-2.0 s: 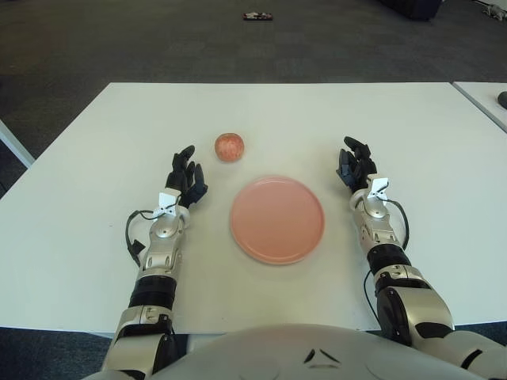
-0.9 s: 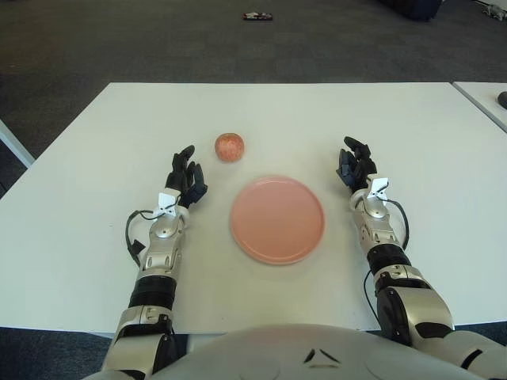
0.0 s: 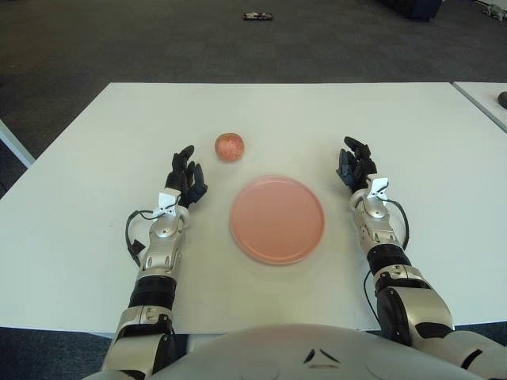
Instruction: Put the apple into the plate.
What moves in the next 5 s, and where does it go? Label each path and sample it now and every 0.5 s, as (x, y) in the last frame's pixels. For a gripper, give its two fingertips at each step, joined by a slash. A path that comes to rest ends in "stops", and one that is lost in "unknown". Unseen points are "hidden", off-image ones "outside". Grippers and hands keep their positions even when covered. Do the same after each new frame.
left gripper: (198, 165)/(193, 146) (182, 151)/(176, 129) (180, 146)/(174, 123) (154, 105)/(142, 77) (173, 70)/(155, 30) (190, 74)/(159, 29) (204, 90)/(173, 47) (219, 107)/(190, 66) (230, 119)/(204, 79) (238, 128)/(215, 88) (247, 135)/(227, 94)

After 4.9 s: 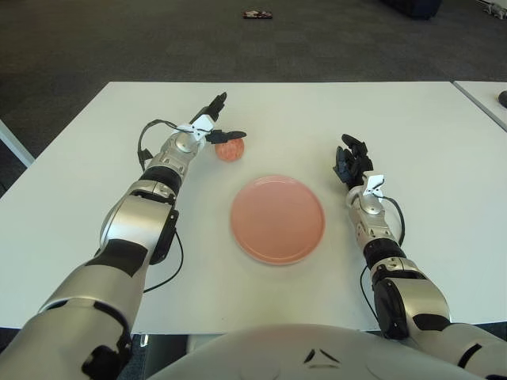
left gripper: (246, 135)/(225, 93) (252, 137)/(233, 96) (255, 143)/(237, 101) (250, 152)/(232, 109) (245, 159)/(226, 117) (239, 163)/(219, 121) (236, 165)/(215, 124) (236, 165)/(215, 124) (239, 165)/(218, 123) (242, 163)/(220, 123) (245, 162)/(222, 123)

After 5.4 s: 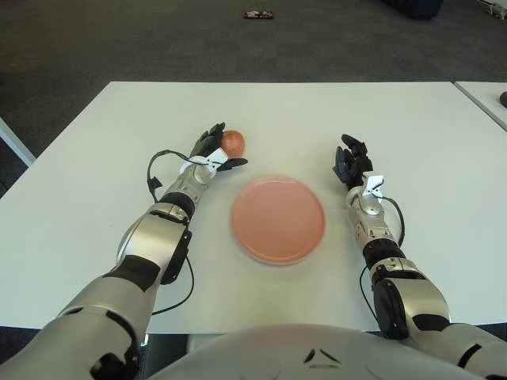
left gripper: (246, 161)/(224, 123) (248, 161)/(225, 123) (249, 161)/(226, 123) (251, 161)/(227, 125) (252, 158)/(230, 127) (254, 156)/(234, 130) (255, 157)/(237, 133) (256, 158)/(238, 133) (255, 157)/(238, 133) (253, 156)/(237, 133) (247, 152)/(233, 134)

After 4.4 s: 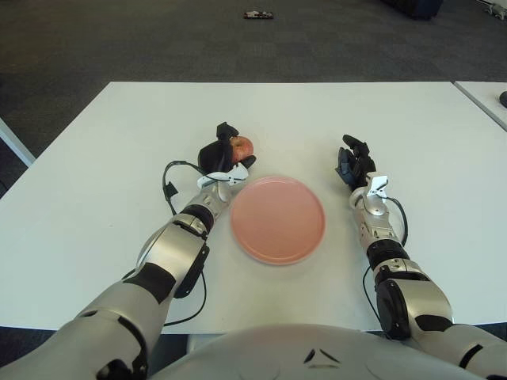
red apple: (239, 150) (238, 150) (240, 150) (246, 150) (249, 148) (247, 132) (245, 116) (261, 106) (272, 111) (276, 139) (281, 167)
left gripper: (254, 157)/(238, 133) (249, 153)/(234, 134) (249, 151)/(235, 135) (253, 151)/(241, 135) (254, 148)/(242, 133) (250, 133)/(238, 116) (246, 117)/(234, 100) (261, 114)/(251, 87) (270, 123)/(266, 90) (273, 151)/(276, 118) (276, 179)/(286, 146)

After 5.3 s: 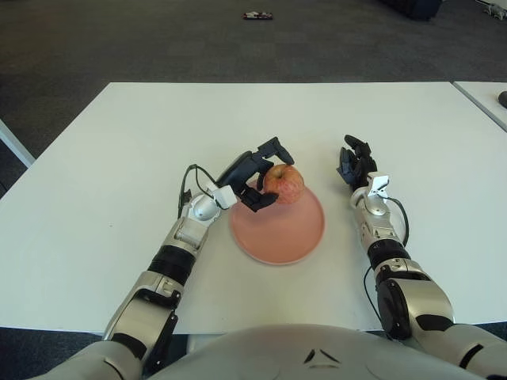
left gripper: (277, 196)/(292, 163) (276, 197)/(292, 166) (273, 199)/(286, 175) (269, 206)/(281, 187) (268, 206)/(279, 187) (268, 203)/(279, 184) (260, 168)/(265, 143) (220, 118)/(211, 90) (191, 102)/(174, 76) (195, 128)/(180, 100) (199, 156)/(190, 135)

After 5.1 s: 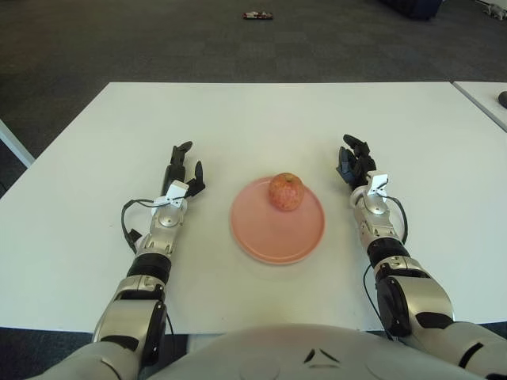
left gripper: (199, 161)/(191, 142) (193, 156)/(187, 139) (197, 154)/(193, 138) (201, 151)/(199, 137) (210, 150)/(209, 136) (214, 154)/(214, 138) (214, 154)/(212, 139) (213, 155)/(211, 140) (213, 155)/(210, 141) (217, 159)/(209, 141) (219, 160)/(211, 142)

